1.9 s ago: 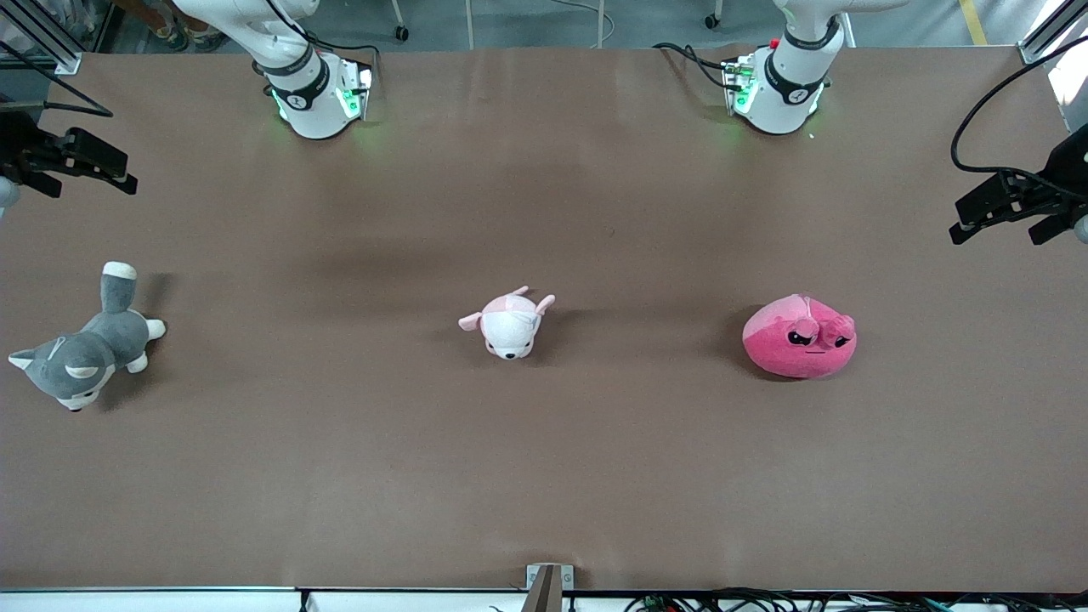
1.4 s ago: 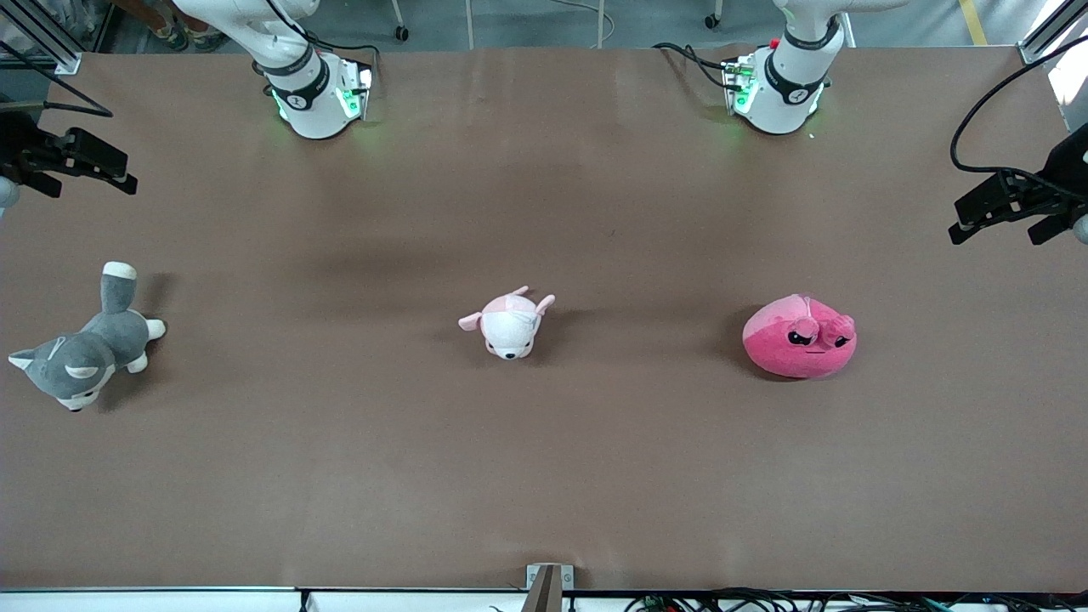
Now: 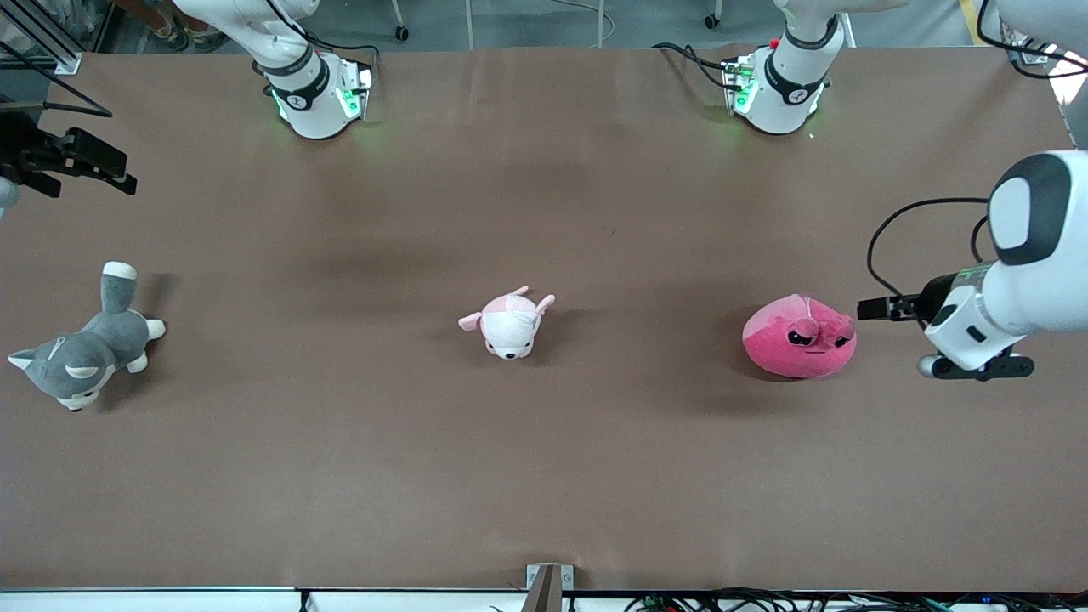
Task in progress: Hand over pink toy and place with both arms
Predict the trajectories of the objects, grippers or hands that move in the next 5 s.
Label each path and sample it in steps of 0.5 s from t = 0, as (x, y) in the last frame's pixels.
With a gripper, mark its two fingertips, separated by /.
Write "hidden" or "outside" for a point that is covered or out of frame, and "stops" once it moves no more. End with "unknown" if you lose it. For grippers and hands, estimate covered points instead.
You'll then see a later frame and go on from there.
round bright pink plush toy: (799, 337) (799, 337) (800, 337) (801, 338) (772, 335) (695, 306) (598, 262) (507, 228) (484, 233) stops
robot's left gripper: (864, 311)/(919, 309) (832, 328)/(883, 325) (825, 331)/(866, 328) (834, 330)/(841, 330) (821, 330)/(828, 329) (709, 286)/(717, 284) (607, 228)/(615, 227) (513, 191)/(522, 191) (484, 194)/(493, 194) stops
robot's right gripper: (61, 191)/(132, 188) (61, 191)/(132, 188) (61, 191)/(132, 188) (61, 191)/(132, 188) (61, 191)/(132, 188) (55, 190)/(125, 187) (51, 232)/(117, 234) (95, 276)/(156, 280) (241, 242)/(281, 280) (343, 207)/(366, 260) (403, 191)/(422, 244)

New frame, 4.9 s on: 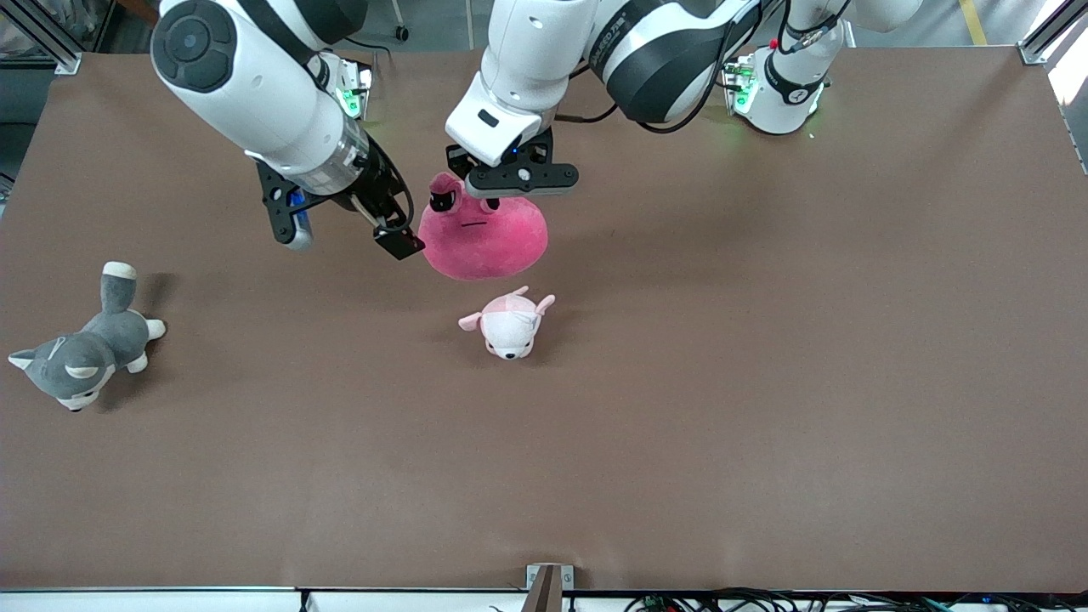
round bright pink plush toy: (483, 231) (483, 231) (480, 230) (478, 230) (463, 234) (404, 248) (335, 270) (288, 289) (299, 300) (298, 308) (297, 315)
robot's left gripper: (482, 193)/(491, 193) (482, 193)/(490, 193) (482, 193)/(490, 193) (481, 193)/(490, 192) (473, 187)/(502, 187) (509, 141)/(577, 139) (674, 115)/(750, 116) (831, 156)/(906, 159) (848, 198)/(917, 202) (862, 182)/(931, 187) (888, 190)/(957, 193)
robot's right gripper: (400, 192)/(419, 246) (425, 179)/(445, 228) (436, 185)/(449, 216) (440, 194)/(442, 199) (436, 194)/(438, 200) (345, 230)/(348, 235) (242, 260)/(245, 264) (247, 275)/(251, 278) (261, 287)/(268, 292) (233, 300)/(267, 318) (150, 319)/(204, 323)

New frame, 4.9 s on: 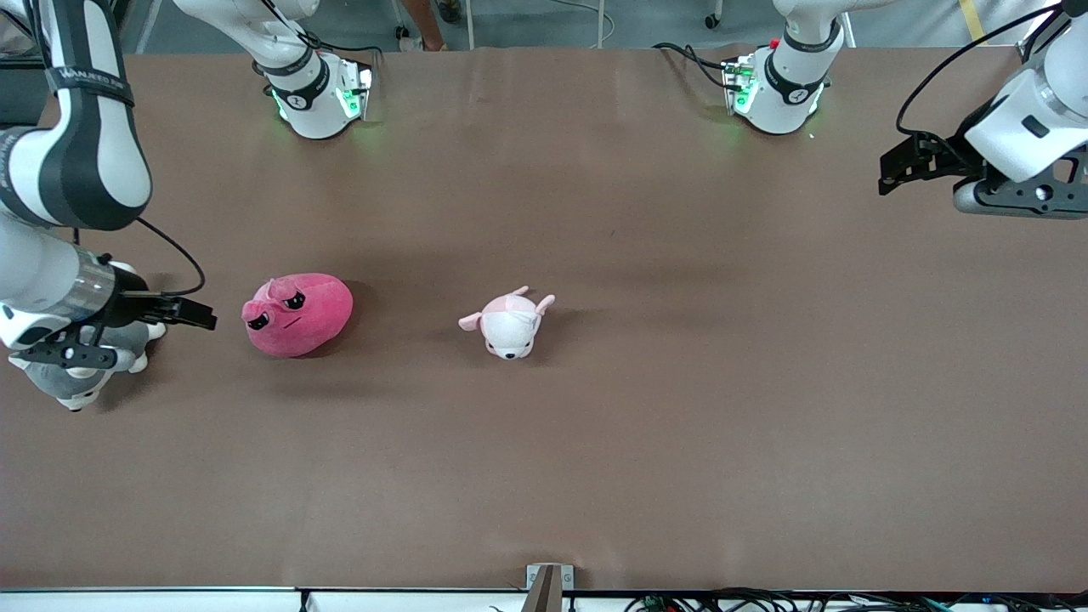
robot's left gripper: (883, 188)/(952, 193) (917, 196)/(989, 198) (922, 208)/(995, 211) (931, 210)/(1007, 211) stops
robot's right gripper: (157, 319)/(210, 323) (92, 290)/(155, 292) (83, 281)/(148, 283) (104, 277)/(169, 279) (99, 278)/(164, 280) (99, 269)/(165, 270) (85, 230)/(151, 233) (85, 217)/(152, 219) (80, 204)/(147, 206) (66, 188)/(135, 190) (68, 190)/(138, 188)

